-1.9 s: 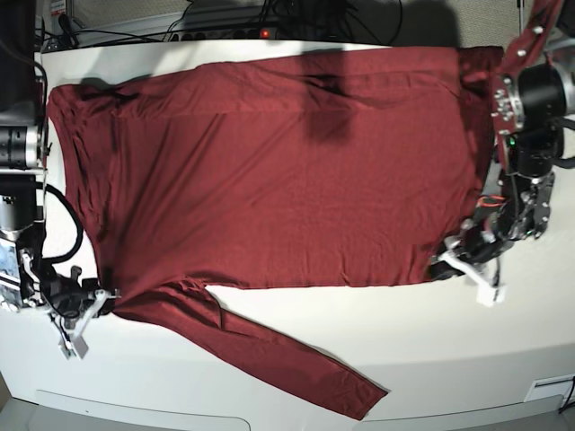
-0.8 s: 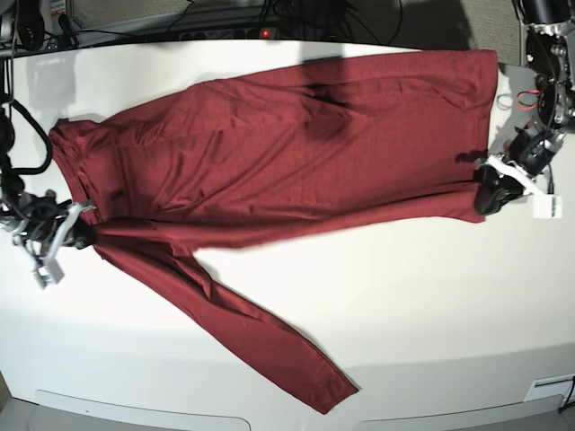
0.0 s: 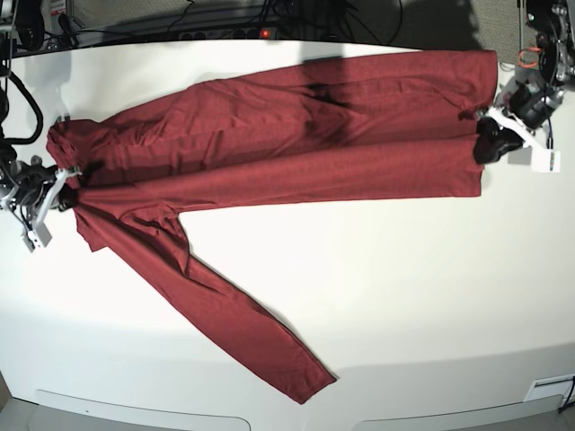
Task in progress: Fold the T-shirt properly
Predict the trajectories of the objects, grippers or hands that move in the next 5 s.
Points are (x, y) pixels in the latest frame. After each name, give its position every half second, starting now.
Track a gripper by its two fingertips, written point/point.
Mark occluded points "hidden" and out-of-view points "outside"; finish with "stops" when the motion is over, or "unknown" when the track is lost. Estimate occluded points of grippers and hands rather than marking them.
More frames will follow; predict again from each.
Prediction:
robot's left gripper: (477, 161)/(476, 161) (483, 139)/(482, 139) (493, 146)/(473, 143) (494, 156)/(475, 154) (493, 156)/(473, 154) (476, 152)/(457, 151) (474, 152)/(455, 151) (474, 152)/(455, 151) (474, 152)/(455, 151) stops
robot's right gripper: (81, 214)/(80, 214) (83, 200)/(83, 200) (93, 234)/(72, 244) (154, 322)/(130, 327) (168, 316)/(145, 323) (181, 291)/(158, 300) (176, 279)/(168, 282) (182, 302)/(181, 302) (232, 273)/(231, 273) (307, 269)/(306, 269) (327, 212)/(326, 212)

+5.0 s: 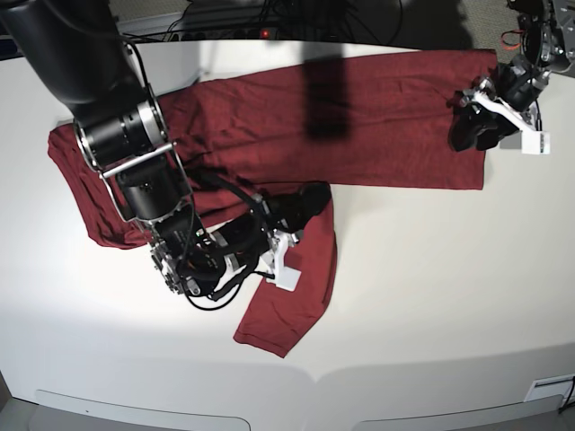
dark red long-sleeved T-shirt: (274, 155) (274, 155) (274, 155) (274, 155) (274, 155) (274, 155) (274, 155) (274, 155) (275, 151) (277, 148) (280, 144)
robot's left gripper: (474, 148)/(454, 147) (474, 149)/(454, 147) (478, 175)/(458, 174) (378, 234)/(355, 220) (302, 284)/(274, 267) (298, 269)/(273, 256) (291, 273)/(265, 261) (283, 262)/(282, 262) (285, 270)/(284, 270) (358, 236)/(357, 236) (433, 176)/(432, 176)
robot's right gripper: (327, 212)/(326, 212) (339, 226)/(329, 226) (285, 314)/(272, 317) (146, 306)/(130, 313) (71, 223)/(56, 226) (52, 201)/(38, 202) (54, 200)/(40, 201) (56, 202)/(41, 202) (56, 202)/(41, 202) (56, 207)/(42, 208) (57, 209)/(42, 209)

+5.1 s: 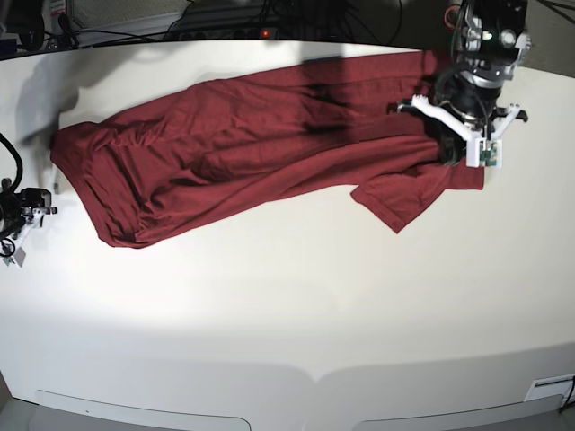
robot's left gripper: (440, 164)/(439, 164) (448, 130)/(447, 129) (454, 166)/(422, 157) (359, 196)/(334, 180) (371, 198)/(350, 183) (373, 204)/(355, 192) (379, 204)/(363, 193) (372, 201)/(370, 200) (449, 182)/(448, 182) (512, 153)/(511, 153) (533, 158)/(511, 159)
robot's right gripper: (56, 209)/(42, 209) (56, 210)/(42, 210) (57, 210)/(43, 211) (64, 208)/(49, 208) (63, 208)/(48, 208) (63, 207)/(48, 208) (63, 207)/(48, 208) (64, 207)/(49, 208) (64, 206)/(49, 207) (64, 206)/(50, 207) (71, 208)/(57, 209)

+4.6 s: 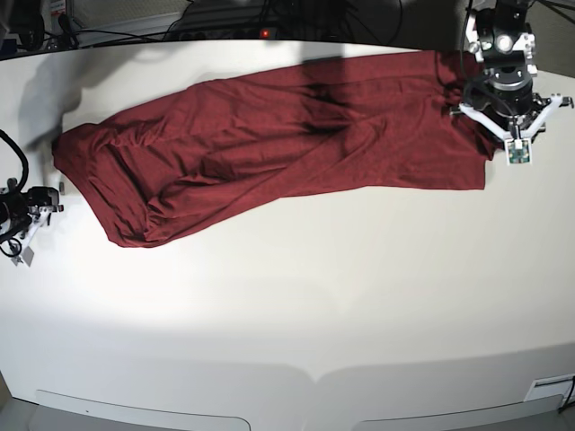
robot's left gripper: (515, 152)/(508, 153) (530, 156)/(508, 158) (413, 146)/(389, 143) (392, 135)/(368, 131) (393, 138)/(369, 134) (393, 146)/(369, 142) (441, 156)/(417, 154) (517, 151)/(496, 155) (527, 128)/(512, 132) (509, 116)/(500, 119) (478, 122)/(470, 125)
robot's right gripper: (64, 206)/(50, 207) (80, 218)/(67, 219) (129, 279)/(115, 280) (189, 265)/(175, 274) (202, 272)/(188, 275) (183, 248)/(170, 249) (179, 240)/(166, 243) (102, 248)/(88, 250) (87, 204)/(73, 206) stops

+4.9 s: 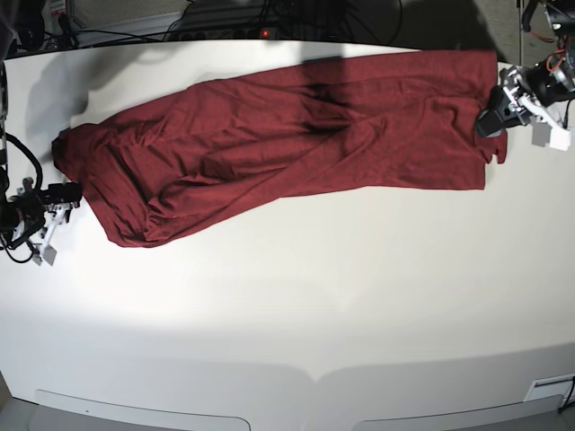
dark red long-sleeved T-shirt: (280, 139) (280, 139) (293, 143) (307, 148) (289, 151) (271, 152) stops
robot's left gripper: (482, 121)/(475, 125) (456, 128)/(453, 129) (470, 143)/(469, 144) (535, 154)/(533, 154) (442, 167)/(440, 167) (325, 173)/(322, 172) (305, 204)/(282, 194) (356, 193)/(331, 181) (352, 181)/(327, 167) (326, 171)/(323, 170) (235, 92)/(230, 86)

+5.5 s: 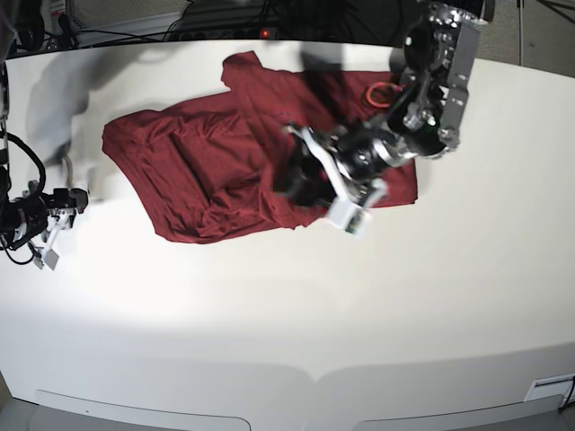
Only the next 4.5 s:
dark red long-sleeved T-shirt: (267, 150) (267, 150) (267, 150) (269, 150) (271, 149) (274, 149) (278, 148) (280, 151) (289, 153) (306, 151)
robot's left gripper: (284, 193)/(266, 180) (337, 197)/(337, 197) (352, 177)/(352, 177) (389, 177)/(389, 177) (392, 178)/(392, 178) (391, 177)/(391, 177) (391, 177)/(391, 177) (391, 168)/(391, 168) (425, 141)/(425, 141) (423, 142)/(423, 142)
robot's right gripper: (92, 207)/(78, 208) (91, 207)/(80, 208) (111, 198)/(94, 199) (153, 184)/(136, 187) (187, 177)/(171, 180) (195, 171)/(183, 175) (219, 175)/(207, 179) (212, 188)/(210, 188) (165, 212)/(164, 212) (236, 234)/(235, 234)

